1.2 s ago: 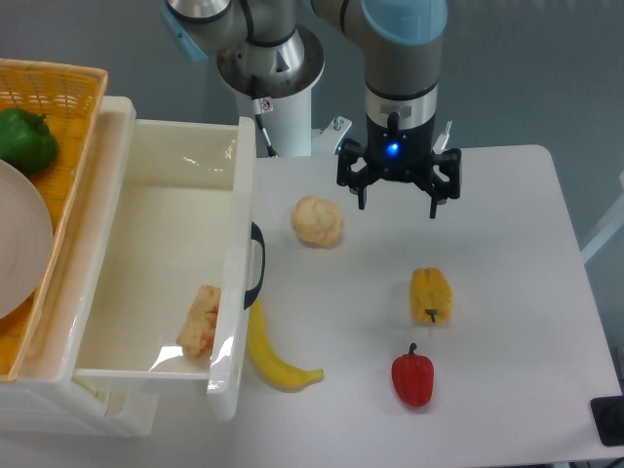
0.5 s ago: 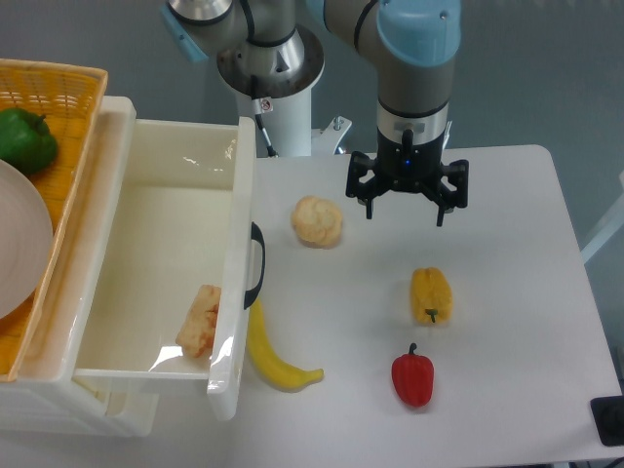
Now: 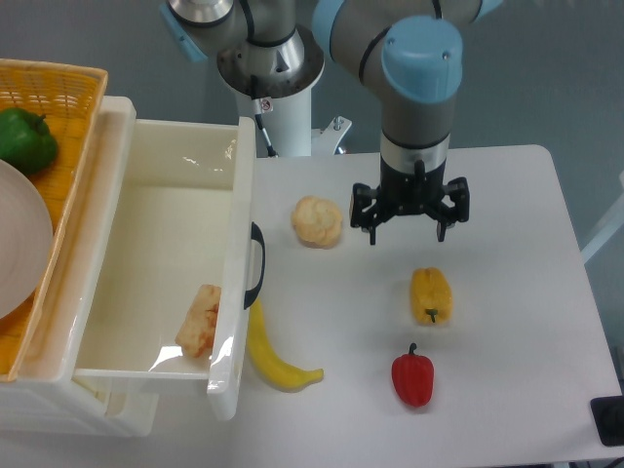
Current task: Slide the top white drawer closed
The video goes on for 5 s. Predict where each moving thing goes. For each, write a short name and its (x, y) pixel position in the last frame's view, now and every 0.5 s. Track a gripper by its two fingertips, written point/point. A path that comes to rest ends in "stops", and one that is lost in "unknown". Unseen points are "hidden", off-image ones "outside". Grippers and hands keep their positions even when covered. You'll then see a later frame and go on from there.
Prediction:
top white drawer with black handle: (168, 259) (168, 259) (168, 259) (168, 259) (168, 259) (162, 259) (150, 259) (130, 259) (106, 259) (82, 259) (70, 259)
oblong golden bread piece: (200, 321) (200, 321) (200, 321) (200, 321) (200, 321) (194, 320) (180, 320) (157, 319) (130, 318) (110, 318) hidden
gripper: (437, 236)/(375, 242) (419, 260)/(362, 264) (371, 290)/(318, 287) (343, 297)/(291, 293) (331, 300)/(278, 296) (323, 302)/(270, 296) (313, 302)/(259, 296) (297, 303)/(242, 296) (273, 304)/(218, 295) (249, 304)/(193, 291) (240, 302)/(184, 288)

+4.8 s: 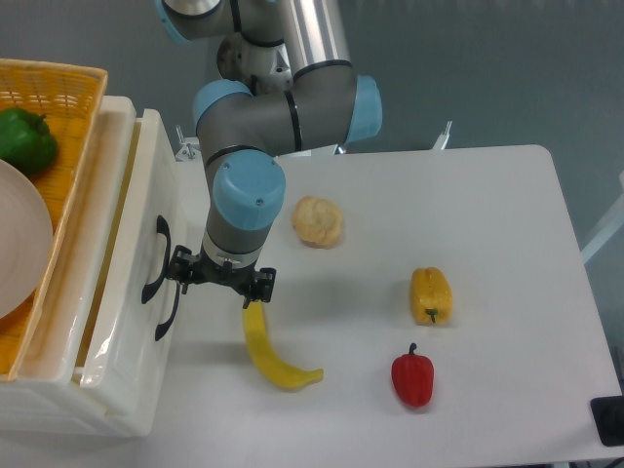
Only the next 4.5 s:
gripper: (243, 302)/(187, 289) (239, 302)/(182, 289) (237, 301)/(181, 290) (238, 302)/(181, 290) (235, 302)/(178, 290) (236, 301)/(179, 291) (243, 303)/(186, 292) (304, 303)/(247, 290) (378, 289)/(323, 272) (438, 258)/(382, 237)

